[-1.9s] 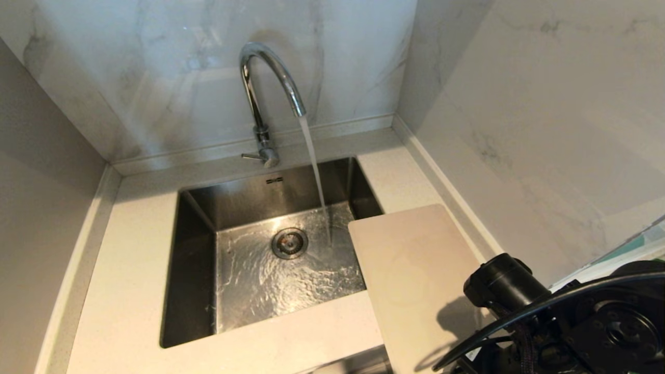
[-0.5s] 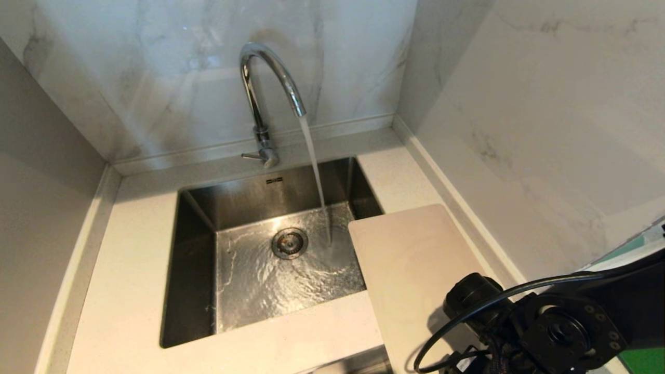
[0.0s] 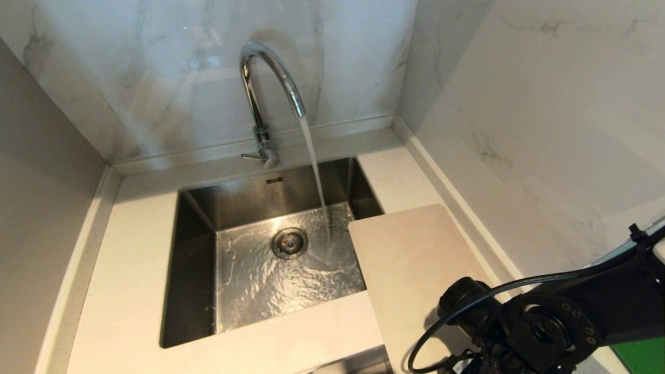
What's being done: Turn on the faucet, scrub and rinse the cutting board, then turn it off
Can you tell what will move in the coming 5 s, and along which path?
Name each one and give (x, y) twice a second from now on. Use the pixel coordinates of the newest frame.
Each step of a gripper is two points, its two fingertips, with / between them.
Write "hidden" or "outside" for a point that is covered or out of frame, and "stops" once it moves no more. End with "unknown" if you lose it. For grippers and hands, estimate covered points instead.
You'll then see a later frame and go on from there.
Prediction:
beige cutting board: (429, 298) (429, 298) (429, 298) (429, 297) (428, 296) (425, 294) (416, 294) (410, 294) (407, 293) (402, 290) (402, 290)
robot's right gripper: outside outside outside outside outside outside outside outside outside outside (432, 373)/outside

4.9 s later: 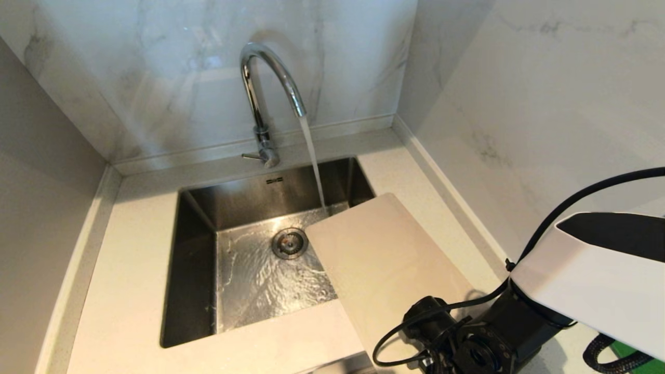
beige cutting board: (402, 290) (402, 290) (402, 290) (401, 293) (395, 299) (393, 299) (402, 294) (410, 288) (420, 271) (444, 246) (454, 240)
robot's right gripper: (432, 373)/outside (430, 373)/outside outside outside outside outside outside (464, 356)/(472, 366) (464, 316)/(470, 324) (484, 280)/(488, 286) (495, 258)/(499, 264)

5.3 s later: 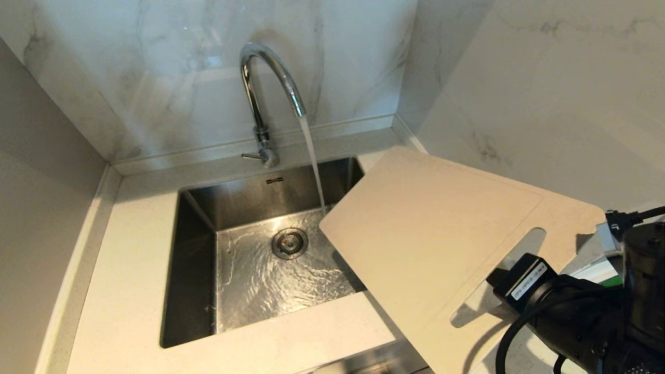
beige cutting board: (450, 246) (462, 273) (450, 260) (436, 253) (436, 245) (421, 224) (406, 199) (402, 200) (386, 203) (382, 221) (374, 214)
robot's right gripper: (488, 272)/(493, 277) (502, 304)/(509, 308) (486, 272)/(493, 276) (475, 260)/(482, 264) (481, 242)/(488, 246) (464, 223)/(471, 226) (452, 191)/(459, 193) (445, 185)/(451, 188) (433, 191)/(438, 193) (427, 202)/(432, 204) (414, 195)/(419, 196)

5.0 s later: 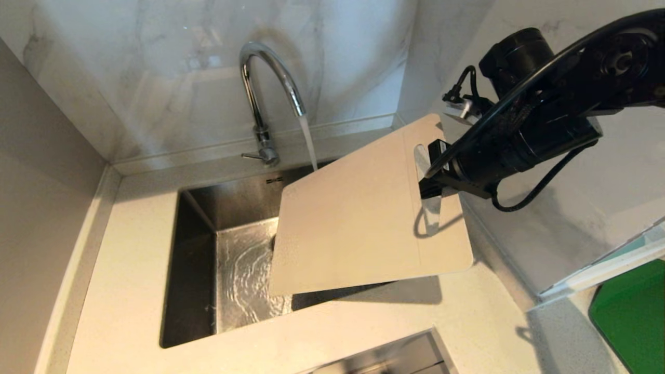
beige cutting board: (374, 214) (369, 206) (373, 194) (372, 188) (365, 176) (361, 167) (357, 174) (334, 198) (310, 221) (287, 242) (271, 249)
robot's left gripper: outside outside outside outside outside outside outside outside outside outside (4, 223)/(6, 223)
robot's right gripper: (414, 195)/(419, 196) (409, 189)/(413, 190) (413, 182)/(417, 184) (412, 177)/(416, 178) (407, 168)/(411, 170) (402, 162)/(406, 164) (400, 169)/(404, 170) (378, 191)/(383, 193) (352, 205)/(357, 207) (334, 214)/(339, 215) (318, 219)/(324, 220)

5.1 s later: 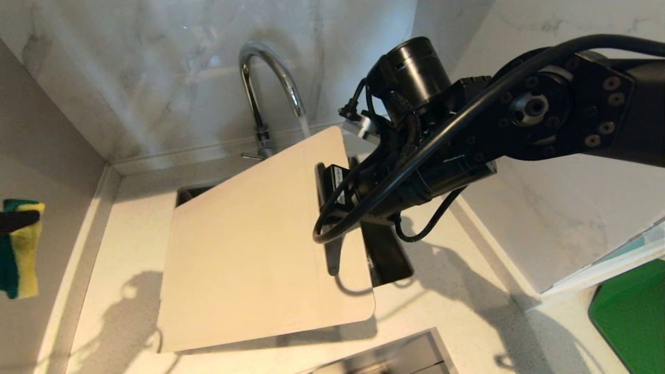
beige cutting board: (270, 249) (267, 247) (267, 245) (275, 236) (283, 223) (285, 220) (281, 226) (278, 238) (288, 237) (297, 233) (293, 230)
yellow and green sponge: (18, 248) (116, 224) (188, 214) (205, 225) (188, 236) (165, 238) (154, 212) (171, 168) (220, 204) (201, 231) (172, 237)
robot's left gripper: (18, 221)/(20, 221) (136, 194)/(138, 193) (204, 186)/(206, 186) (212, 204)/(214, 204) (196, 216)/(198, 215) (173, 230)/(175, 230) (133, 181)/(135, 180) (178, 145)/(179, 144) (231, 188)/(233, 188) (200, 222)/(202, 221) (167, 215)/(168, 214)
robot's right gripper: (317, 219)/(322, 220) (311, 217)/(317, 218) (310, 214)/(316, 215) (312, 207)/(317, 207) (315, 198)/(320, 199) (323, 192)/(328, 193) (326, 201)/(332, 201) (325, 207)/(330, 207) (324, 206)/(330, 206) (326, 201)/(331, 201) (330, 199)/(335, 200)

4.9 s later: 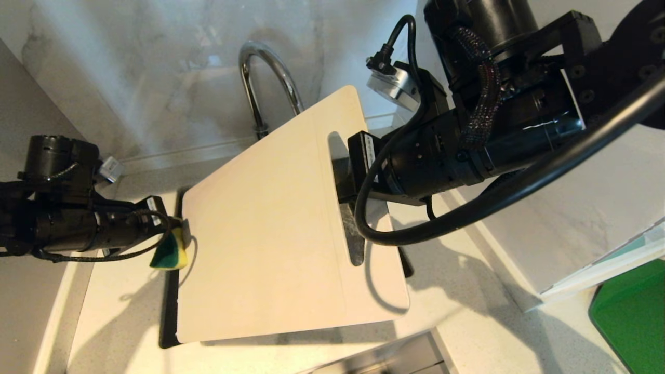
beige cutting board: (295, 229) (288, 232) (287, 228) (294, 211) (293, 201) (285, 197) (285, 197) (288, 193) (293, 187) stops
yellow and green sponge: (170, 245) (178, 213) (184, 217) (190, 273) (171, 296) (132, 287) (125, 229) (165, 253) (209, 299) (163, 303) (102, 276)
robot's left gripper: (173, 228)/(174, 227) (146, 148)/(147, 147) (228, 197)/(230, 197) (237, 264)/(239, 264) (178, 276)/(180, 275) (143, 263)/(144, 262) (111, 187)/(113, 186) (212, 209)/(215, 209) (227, 276)/(229, 276) (176, 282)/(178, 282) (110, 256)/(112, 256)
robot's right gripper: (329, 198)/(334, 199) (330, 201)/(336, 202) (327, 198)/(333, 199) (330, 184)/(335, 185) (331, 175)/(336, 176) (333, 171)/(339, 172) (334, 171)/(339, 172) (335, 168)/(340, 170) (340, 165)/(345, 167) (341, 160)/(347, 162) (345, 163)/(350, 164)

